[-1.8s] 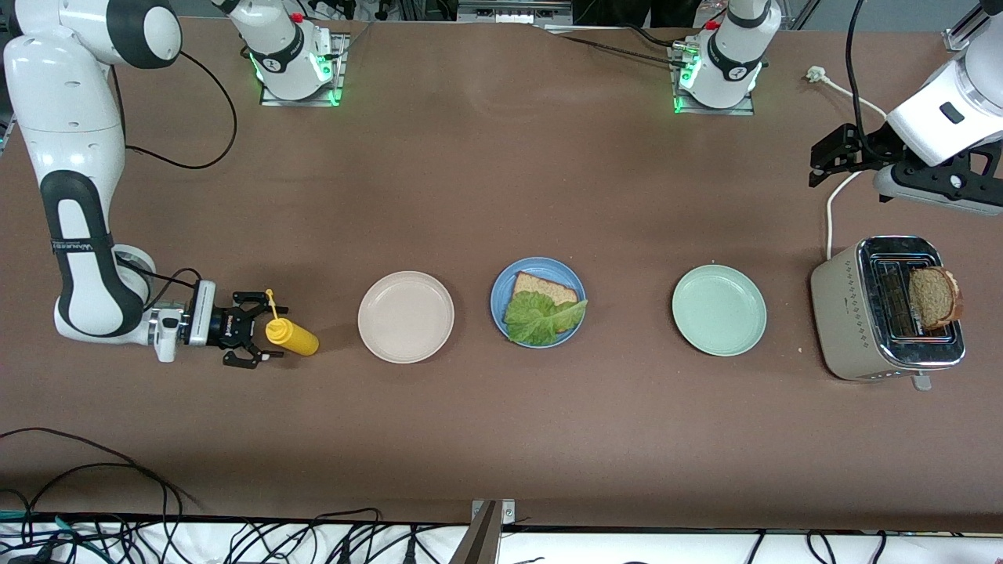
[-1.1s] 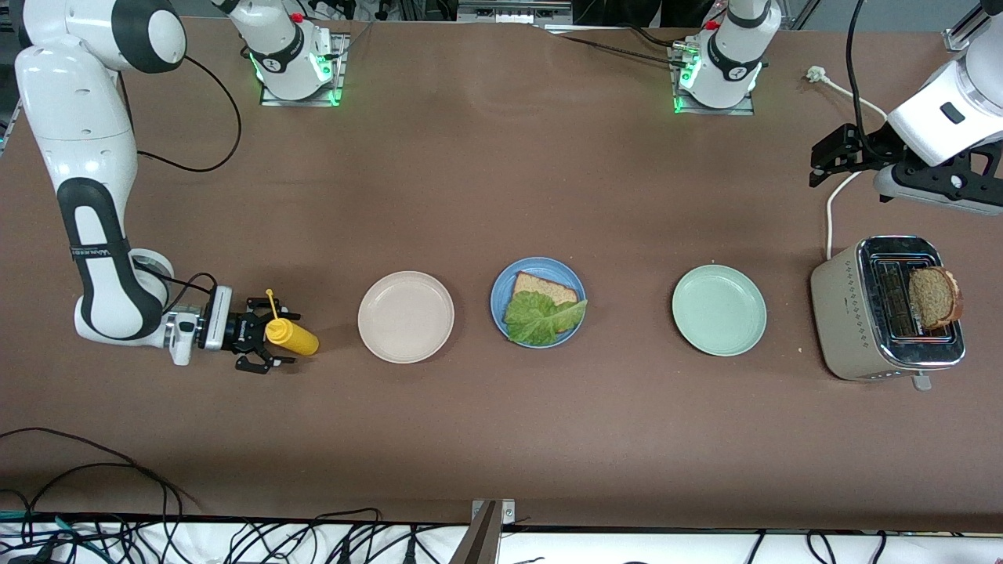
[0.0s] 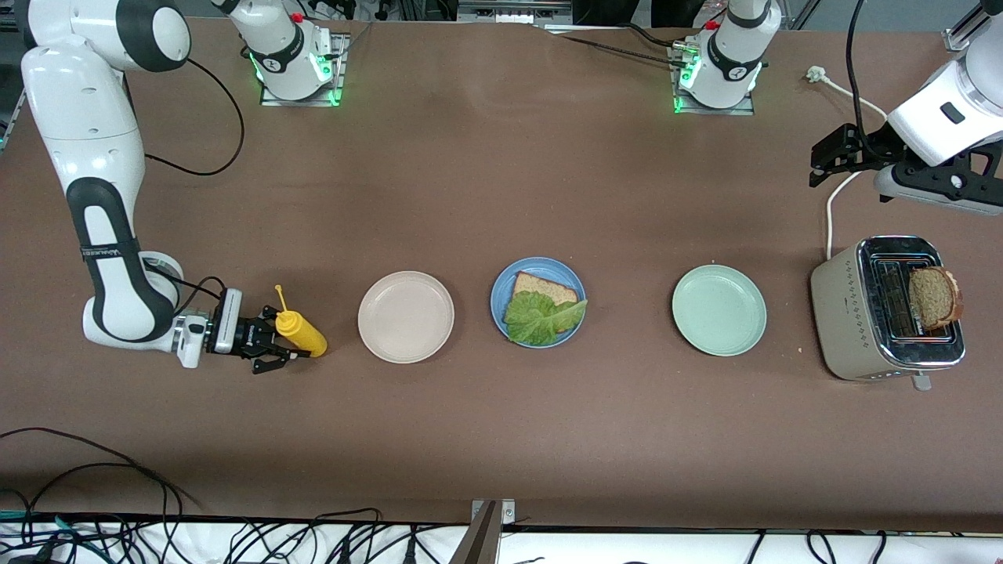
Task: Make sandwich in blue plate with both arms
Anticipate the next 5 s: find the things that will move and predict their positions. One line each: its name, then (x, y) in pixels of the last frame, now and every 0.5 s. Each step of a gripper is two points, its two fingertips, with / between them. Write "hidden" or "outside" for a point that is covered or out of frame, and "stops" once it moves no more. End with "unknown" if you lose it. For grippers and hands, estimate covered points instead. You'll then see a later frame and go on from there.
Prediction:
yellow mustard bottle: (299, 332) (295, 328) (325, 317) (408, 292) (434, 268) (440, 275) (448, 283) (444, 288) (432, 302) (424, 306) (409, 316)
robot's right gripper: (308, 355)/(310, 339) (296, 348)/(296, 337) (309, 327)/(310, 316) (362, 293)/(366, 283) (405, 262)/(409, 253) (415, 277)/(418, 268) (420, 283)/(423, 275) (411, 289)/(413, 281) (397, 301)/(401, 292) (392, 307)/(396, 298) (370, 310)/(375, 300)

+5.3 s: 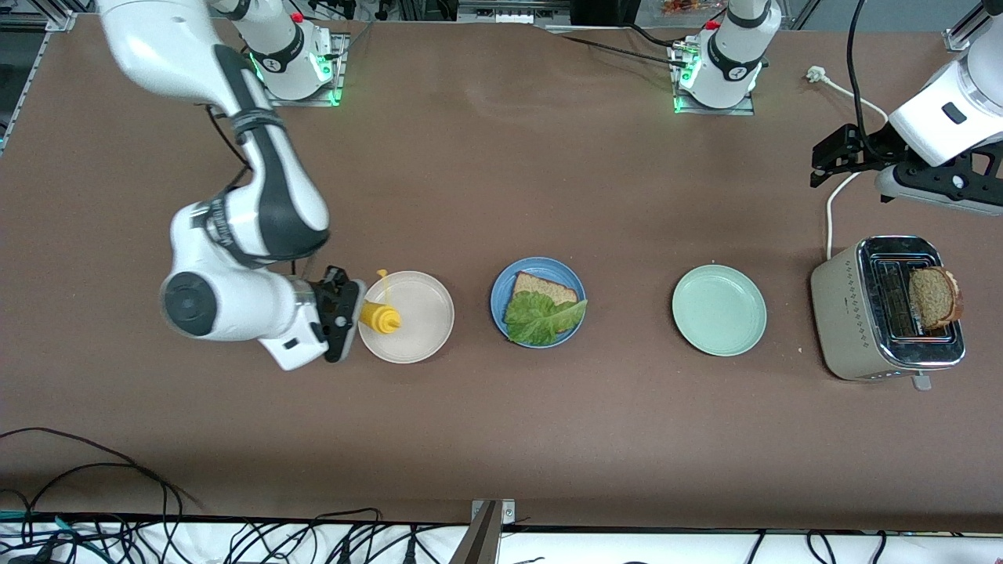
yellow mustard bottle: (378, 316) (355, 315) (332, 314) (316, 314) stops
robot's left gripper: (815, 181)/(880, 195) (815, 181)/(881, 195) (815, 181)/(881, 195) (816, 181)/(881, 195) (816, 181)/(881, 195) (821, 182)/(887, 195) (826, 183)/(891, 196) (832, 189)/(897, 200) (843, 191)/(910, 200) (913, 225)/(978, 230) (962, 274)/outside
robot's right gripper: (349, 315)/(352, 305) (312, 320)/(313, 309) (304, 323)/(303, 313) (319, 324)/(317, 314) (325, 328)/(323, 318) (327, 330)/(325, 323) (325, 346)/(320, 319) (317, 360)/(309, 319) (297, 363)/(288, 324) (232, 364)/(227, 319) (187, 344)/(199, 293)

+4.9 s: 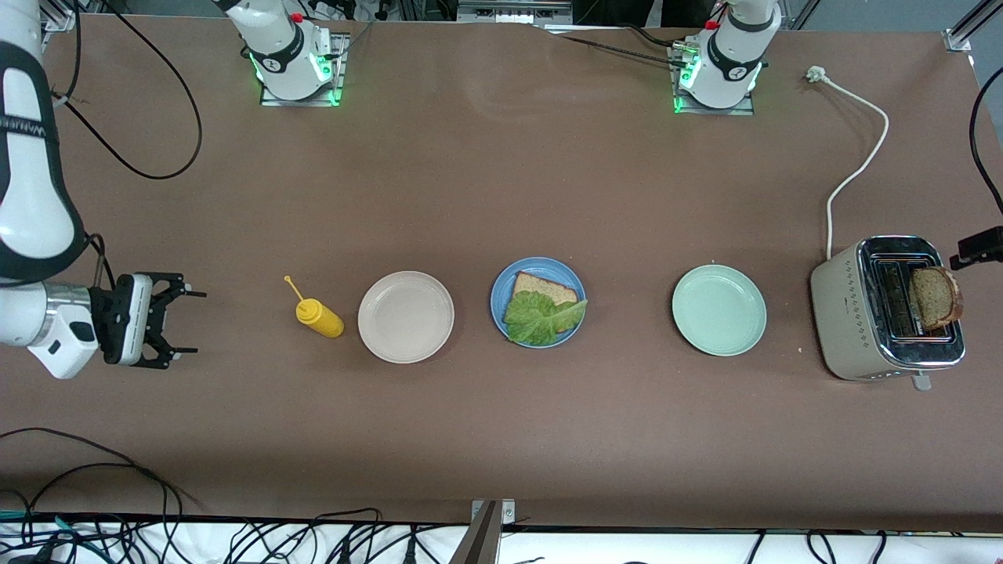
toasted bread slice: (928, 298) (928, 298) (928, 298) (928, 296) (935, 295) (938, 285) (884, 279) (756, 273) (621, 265) (540, 275) (532, 290)
robot's left gripper: (956, 263)/outside (945, 296)/(1000, 305) (941, 299)/(981, 305) (944, 299)/(950, 300) (952, 296)/(958, 297) (989, 277)/(994, 278) (912, 275)/(917, 276) (783, 268)/(788, 270) (632, 259)/(636, 261) (546, 272)/(550, 274) (545, 297)/(548, 298)
robot's right gripper: (193, 351)/(201, 301) (167, 320)/(198, 272) (181, 263)/(231, 231) (126, 224)/(185, 204) (93, 228)/(155, 219) (106, 227)/(167, 221) (71, 223)/(132, 222) (62, 222)/(126, 222) stops

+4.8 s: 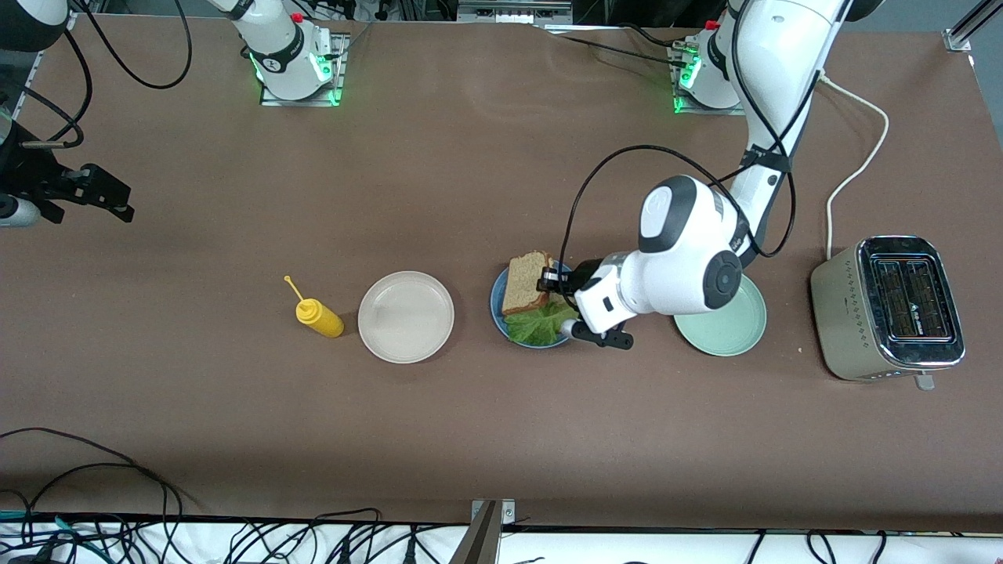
toasted bread slice: (528, 284) (537, 299) (542, 299) (552, 304) stops
robot's left gripper: (538, 285)/(542, 286) (552, 306)/(555, 307) (557, 303)/(564, 306) (560, 302)/(588, 315) (589, 305)/(623, 325) (656, 318)/(698, 343) (712, 306)/(763, 334) (772, 278)/(833, 305) (785, 248)/(850, 274) (797, 240)/(862, 265) (808, 232)/(875, 256)

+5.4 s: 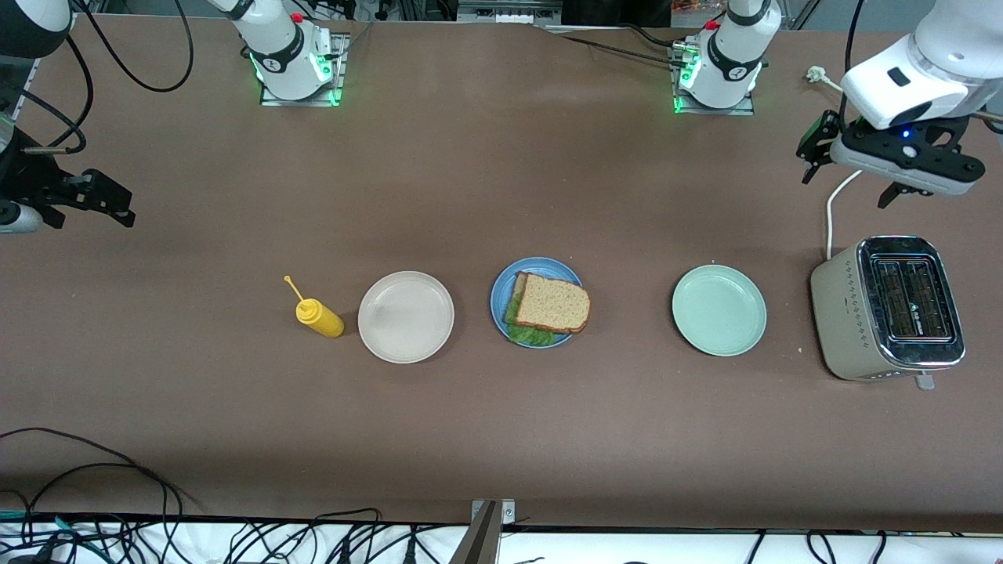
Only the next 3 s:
robot's left gripper: (809, 182)/(879, 204) (810, 171)/(876, 193) (831, 179)/(899, 198) (827, 181)/(895, 200) (825, 180)/(893, 199) (814, 180)/(877, 198) (825, 180)/(889, 196)

